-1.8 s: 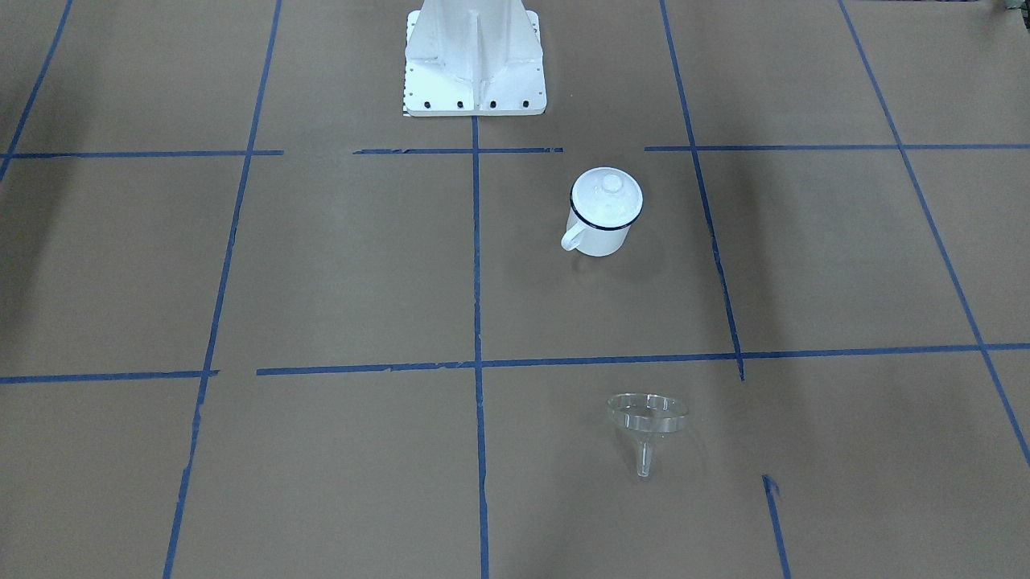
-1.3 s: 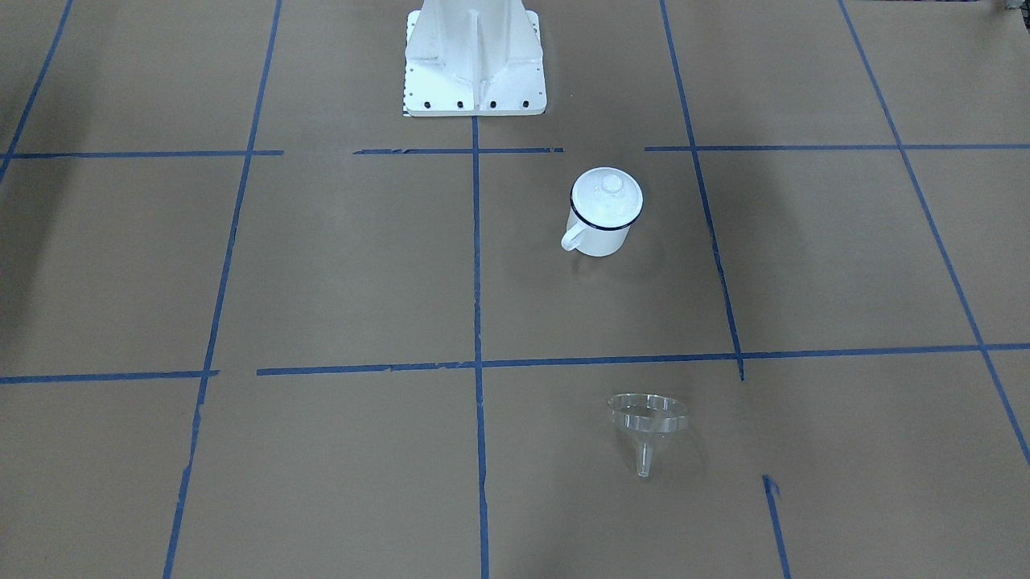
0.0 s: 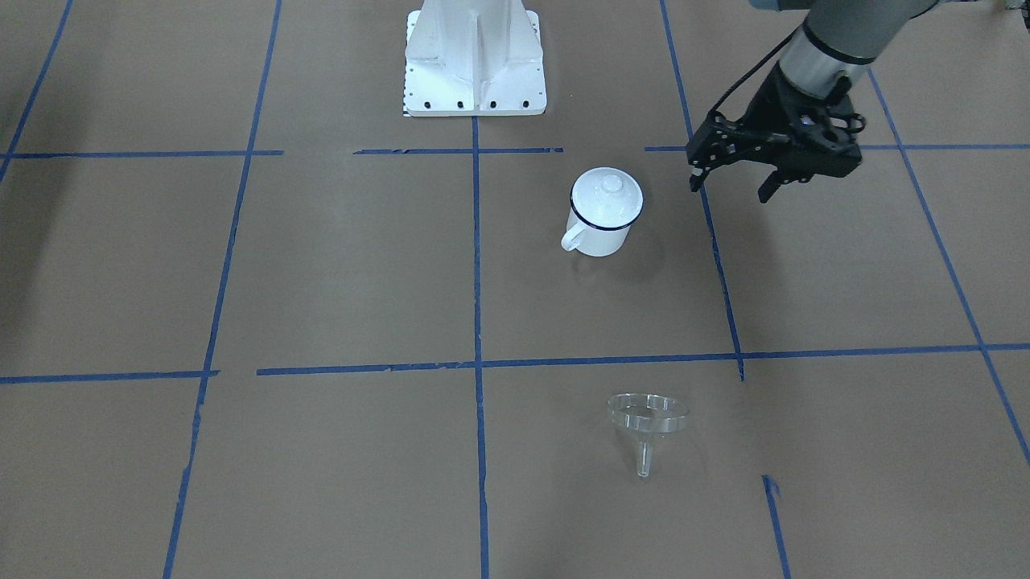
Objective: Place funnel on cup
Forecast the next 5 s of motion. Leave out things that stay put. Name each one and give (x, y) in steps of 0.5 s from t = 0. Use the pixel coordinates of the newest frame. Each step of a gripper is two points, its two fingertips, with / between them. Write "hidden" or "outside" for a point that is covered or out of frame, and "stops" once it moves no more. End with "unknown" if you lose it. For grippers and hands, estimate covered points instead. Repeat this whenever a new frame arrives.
white round lid with knob: (607, 195) (607, 195) (607, 195) (607, 195) (607, 195) (607, 195) (608, 194) (625, 176) (674, 191) (688, 231) (692, 256)
robot's left gripper: (756, 200)/(693, 189) (668, 198)/(607, 192) (634, 208)/(577, 203) (634, 192)/(577, 187) (638, 187)/(583, 183) (633, 189)/(588, 185) (621, 188)/(599, 187) (636, 167)/(613, 166) (691, 179)/(667, 177) (706, 222)/(683, 220) (708, 252)/(686, 251)

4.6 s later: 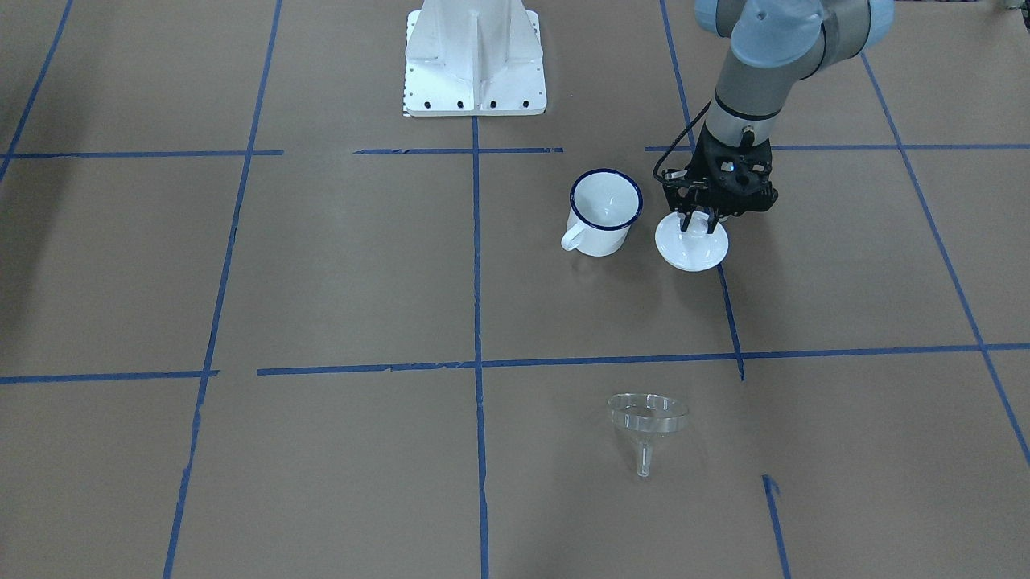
white round lid with knob: (690, 240) (693, 261) (693, 272) stops
clear funnel: (647, 426) (647, 426) (647, 426) (647, 426) (647, 426) (647, 426) (647, 426) (647, 426) (655, 424) (668, 413) (663, 327)
robot's left gripper: (706, 231)/(684, 229) (708, 257)/(686, 255) (710, 263)/(678, 260) (700, 263)/(643, 261) (666, 295)/(615, 310) (653, 368)/(616, 394) (657, 404)/(624, 430) (655, 423)/(630, 444) (643, 442)/(639, 444) (653, 419)/(649, 421) (672, 312)/(668, 313)

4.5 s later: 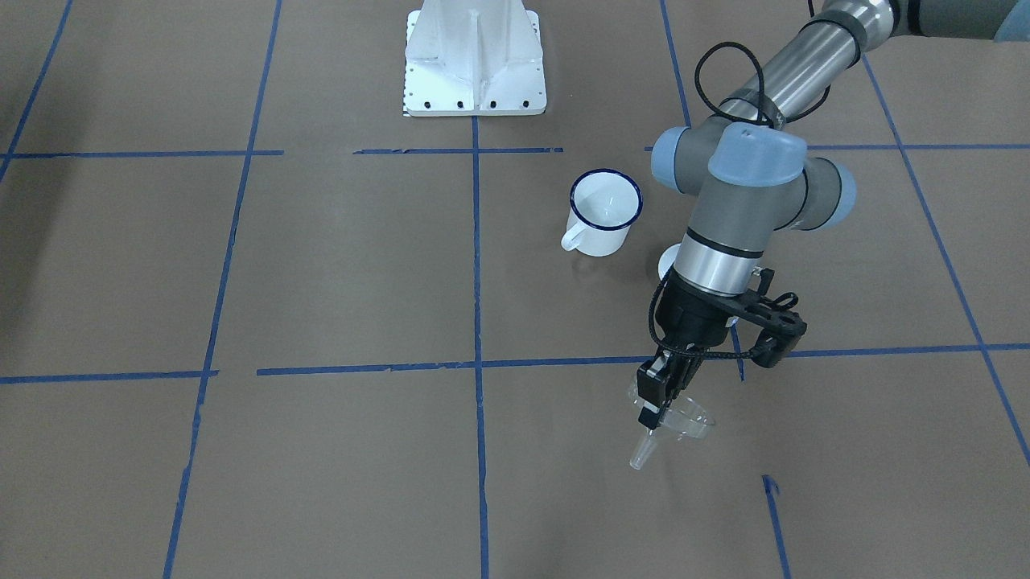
clear funnel: (668, 420) (664, 333) (659, 247) (654, 162) (631, 162) (621, 179) (615, 185) (609, 192) stops
robot's left gripper: (651, 425)/(648, 427) (671, 320)/(666, 322) (672, 217)/(666, 219) (618, 169)/(612, 170) (596, 170)/(591, 172) (589, 190)/(584, 191) (597, 190)/(556, 200) (595, 178)/(536, 188) (643, 195)/(574, 197) (859, 246)/(778, 235) outside/(1003, 250)

